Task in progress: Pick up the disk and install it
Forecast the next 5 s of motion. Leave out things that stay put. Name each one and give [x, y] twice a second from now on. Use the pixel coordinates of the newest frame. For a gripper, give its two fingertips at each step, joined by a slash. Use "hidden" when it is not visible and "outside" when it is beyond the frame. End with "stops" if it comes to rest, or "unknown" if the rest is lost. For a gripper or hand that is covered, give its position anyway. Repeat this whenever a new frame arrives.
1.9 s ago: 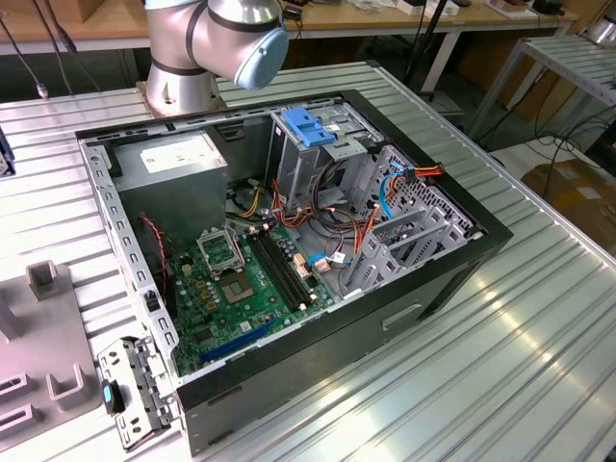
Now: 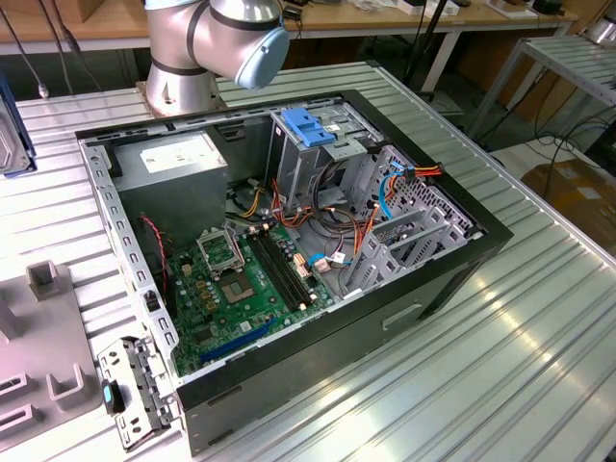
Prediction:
hard disk in blue caddy: [6, 120] [8, 114] [10, 108] [12, 102] [14, 97] [17, 95] [19, 92] [22, 90] [25, 88] [31, 87] [37, 87]

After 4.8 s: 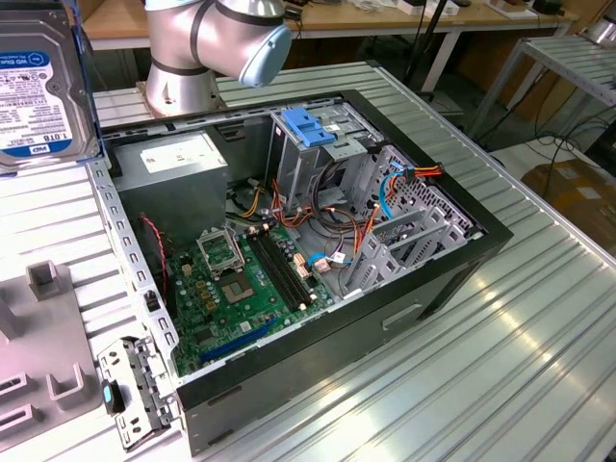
hard disk in blue caddy: [35, 87] [40, 87] [45, 87] [51, 87] [56, 87] [63, 86] [68, 85] [76, 85] [85, 85] [90, 85] [94, 86]
gripper: outside outside outside outside outside/[1, 72] [7, 54]/[12, 72] [14, 53]/[19, 71] [22, 53]/[28, 71] [33, 52]/[39, 70] [40, 52]/[46, 70] [42, 55]/[49, 73]

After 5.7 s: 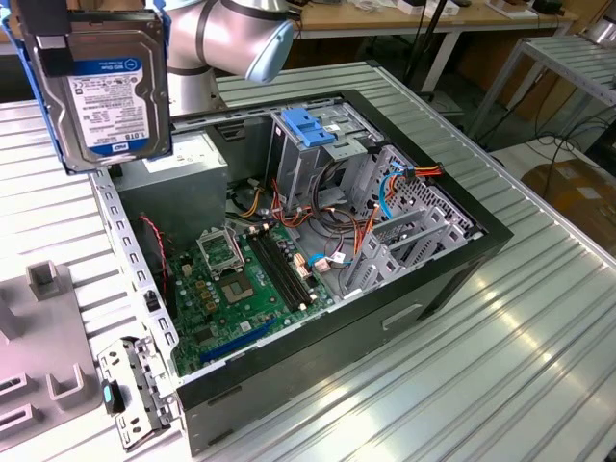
hard disk in blue caddy: [107, 92] [123, 91] [134, 90] [152, 88] [163, 88] [167, 92] [172, 97] [182, 98] [198, 97] [214, 95] [214, 95]
gripper: [59, 61]/[66, 78] [77, 59]/[85, 77] [95, 58]/[103, 75] [115, 56]/[123, 72] [123, 56]/[132, 72] [128, 61]/[138, 77] [132, 67]/[141, 84] [143, 68]/[153, 85] [168, 66]/[178, 83] [181, 65]/[191, 81] [181, 65]/[192, 81]

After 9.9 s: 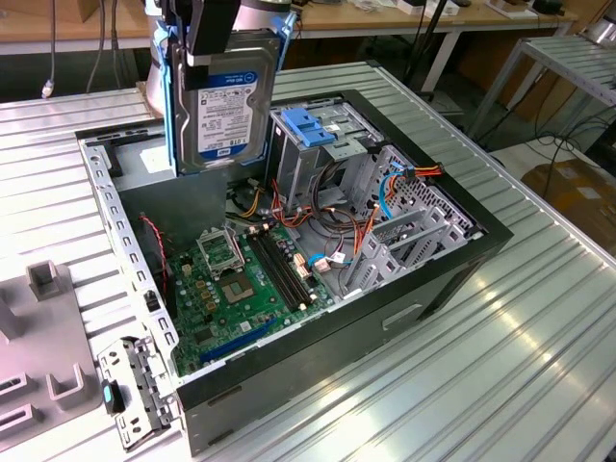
hard disk in blue caddy: [222, 103] [224, 106] [225, 108] [227, 111] [229, 113] [230, 115] [232, 117] [234, 120] [236, 123] [237, 125] [238, 128]
gripper: [189, 73]/[201, 89] [191, 75]/[202, 92] [193, 78]/[204, 94] [194, 80]/[206, 97] [196, 82]/[207, 99] [197, 83]/[209, 100] [199, 86]/[211, 103] [201, 89]/[213, 106] [203, 91]/[215, 109] [204, 93]/[216, 111] [206, 96]/[218, 114]

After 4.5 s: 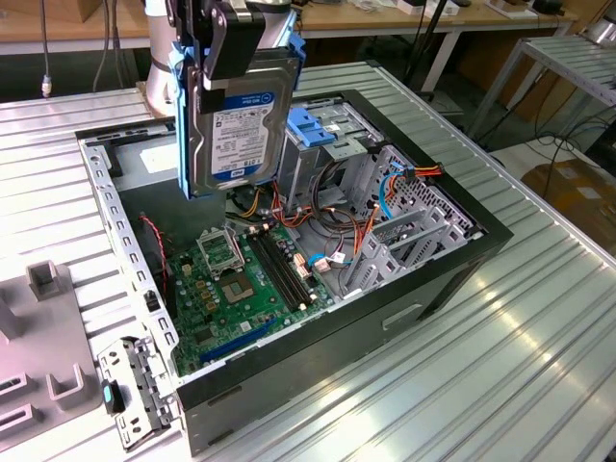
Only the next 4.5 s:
hard disk in blue caddy: [237, 125] [238, 128] [240, 129] [242, 131] [242, 132] [247, 139] [254, 147] [260, 155] [286, 150] [302, 146]
gripper: [204, 93]/[216, 111] [206, 96]/[218, 114] [208, 99]/[221, 117] [209, 99]/[221, 118] [209, 100]/[221, 118] [214, 107]/[227, 126] [222, 118]/[236, 138] [228, 124]/[242, 144] [260, 119]/[274, 138] [284, 114]/[299, 133]

